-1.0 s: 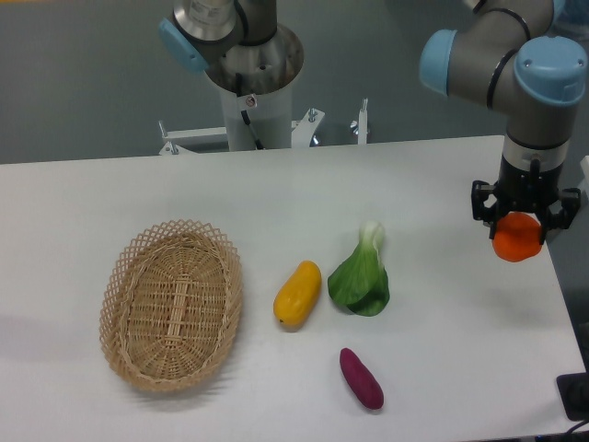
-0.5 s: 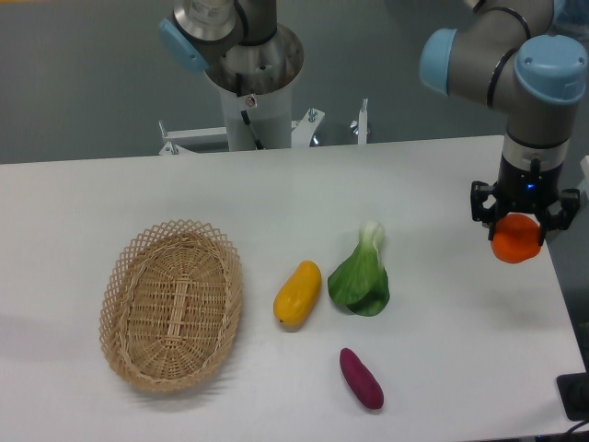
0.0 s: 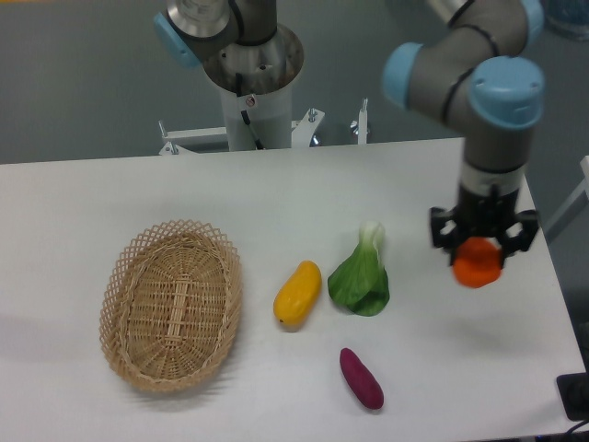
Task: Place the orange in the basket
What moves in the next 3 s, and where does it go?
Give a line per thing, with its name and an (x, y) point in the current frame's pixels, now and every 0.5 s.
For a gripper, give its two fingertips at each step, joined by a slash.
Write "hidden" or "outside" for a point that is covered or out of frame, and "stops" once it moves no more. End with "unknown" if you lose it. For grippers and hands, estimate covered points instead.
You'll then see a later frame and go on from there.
orange: (477, 262) (336, 307) (238, 310) (186, 306) (179, 311) (142, 301) (138, 303)
gripper: (501, 261)/(471, 259) (367, 304)/(338, 304) (238, 311)/(212, 306) (200, 307)/(172, 301) (204, 308)/(163, 297) (209, 317)/(157, 304) (219, 320)/(169, 305)

